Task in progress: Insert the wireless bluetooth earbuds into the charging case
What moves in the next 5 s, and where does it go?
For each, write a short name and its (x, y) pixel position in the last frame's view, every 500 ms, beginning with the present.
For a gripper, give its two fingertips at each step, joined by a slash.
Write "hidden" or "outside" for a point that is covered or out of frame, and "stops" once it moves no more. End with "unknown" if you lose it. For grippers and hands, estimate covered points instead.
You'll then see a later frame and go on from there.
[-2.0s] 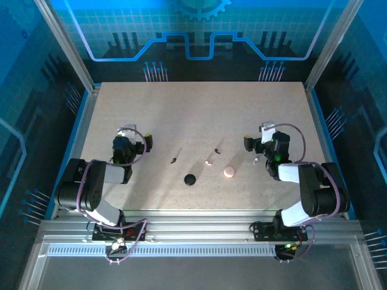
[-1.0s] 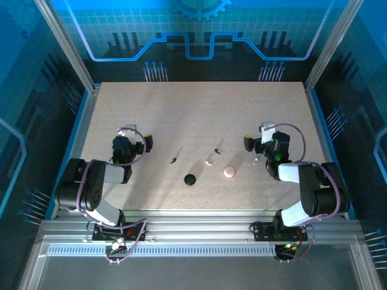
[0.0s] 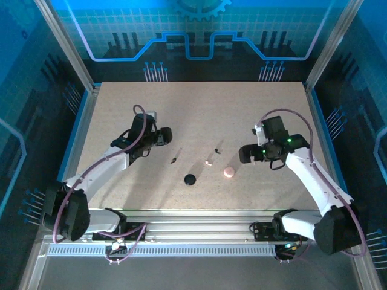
pink round charging case: (229, 172) (229, 172) (229, 172) (229, 172) (229, 172) (225, 164) (219, 155) (211, 148) (207, 148) (204, 149) (204, 149)
robot's left gripper: (153, 134)/(168, 133) (151, 147)/(166, 144) (151, 148)/(166, 145) (151, 148)/(166, 145) (150, 147)/(165, 144) (154, 144)/(169, 143) (179, 143)/(187, 151) (196, 149)/(200, 157) (199, 148)/(203, 157) (199, 146)/(202, 152) (201, 148)/(202, 151)
robot's right gripper: (244, 156)/(265, 153) (227, 171)/(243, 169) (224, 175)/(237, 168) (225, 177)/(235, 167) (226, 176)/(232, 168) (233, 169)/(239, 164) (213, 152)/(221, 155) (209, 143)/(215, 148) (204, 142)/(210, 146) (198, 144)/(205, 148) (195, 142)/(207, 147)

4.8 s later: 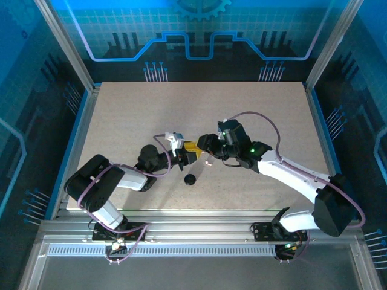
pink round charging case: (203, 148) (205, 150) (206, 151) (205, 152) (205, 151) (205, 151) (205, 151) (206, 152) (209, 155) (202, 158) (198, 159)
robot's left gripper: (200, 147)/(201, 150) (202, 150)/(203, 153) (203, 151)/(203, 154) (204, 151)/(204, 154) (203, 149)/(203, 153) (204, 150)/(204, 154) (203, 150)/(203, 153) (202, 149)/(202, 156) (197, 149)/(198, 164) (197, 156)/(198, 169) (199, 156)/(200, 166)
robot's right gripper: (198, 144)/(205, 147) (205, 140)/(216, 138) (220, 159)/(224, 146) (214, 160)/(214, 150) (211, 156)/(211, 147) (215, 154)/(216, 144) (211, 158)/(211, 148) (209, 154)/(209, 151) (215, 156)/(215, 153) (207, 160)/(207, 157) (203, 161)/(202, 158)

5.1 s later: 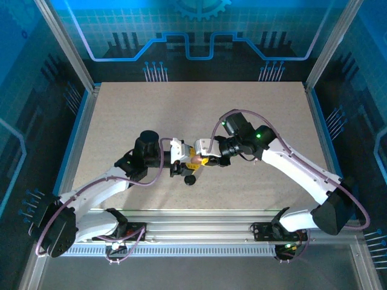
pink round charging case: (197, 159) (197, 158) (198, 157) (198, 158) (198, 157) (198, 157) (197, 157) (190, 158) (180, 160) stops
robot's left gripper: (199, 156)/(200, 166) (199, 156)/(200, 166) (199, 159)/(199, 163) (199, 160)/(199, 164) (199, 160)/(199, 164) (198, 159)/(199, 163) (198, 159)/(199, 163) (192, 161)/(193, 164) (182, 162)/(183, 166) stops
robot's right gripper: (202, 161)/(202, 158) (202, 160)/(202, 156) (203, 160)/(202, 156) (204, 162)/(203, 150) (200, 161)/(199, 149) (202, 155)/(202, 144) (204, 150)/(205, 138) (210, 150)/(215, 139) (210, 158)/(217, 152) (206, 161)/(212, 157) (205, 162)/(210, 157)

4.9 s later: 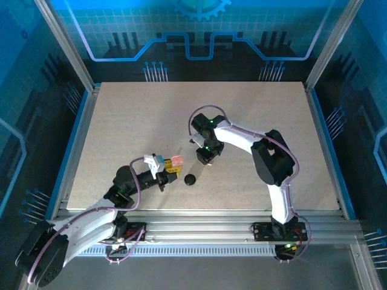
pink round charging case: (177, 161) (177, 162) (177, 162) (177, 162) (180, 160) (184, 155) (189, 150) (195, 146) (197, 145) (196, 143) (194, 141)
robot's left gripper: (179, 164)/(181, 167) (179, 164)/(181, 167) (179, 165)/(181, 168) (179, 165)/(181, 168) (180, 166)/(182, 169) (183, 161)/(185, 163) (191, 153)/(192, 156) (197, 149)/(199, 152) (198, 147)/(200, 150) (196, 145)/(199, 148) (195, 142)/(198, 145)
robot's right gripper: (205, 162)/(210, 157) (206, 163)/(210, 159) (207, 164)/(210, 160) (207, 163)/(209, 161) (206, 158)/(209, 157) (209, 151)/(212, 150) (209, 144)/(212, 144) (206, 139)/(209, 139) (204, 140)/(207, 140) (200, 139)/(203, 139) (197, 138)/(200, 138)

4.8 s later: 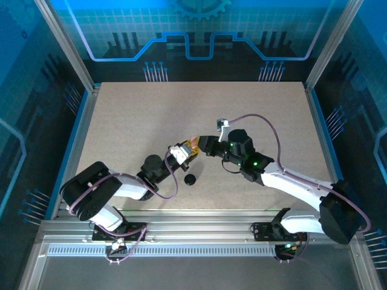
robot's right gripper: (198, 138)/(201, 139) (196, 137)/(199, 137) (196, 136)/(199, 136) (196, 136)/(199, 136) (198, 134)/(200, 134) (196, 136)/(199, 136) (196, 137)/(199, 137) (196, 138)/(199, 138) (195, 138)/(199, 138) (196, 137)/(203, 136) (208, 139)/(217, 130)

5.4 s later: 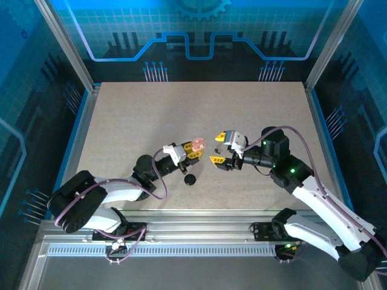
robot's right gripper: (211, 156)/(216, 139) (209, 156)/(211, 141) (206, 156)/(207, 142) (204, 158)/(205, 144) (204, 158)/(204, 145) (204, 157)/(204, 147) (205, 159)/(205, 149) (205, 158)/(205, 148) (203, 158)/(203, 151) (201, 159)/(201, 152) (200, 159)/(200, 151)

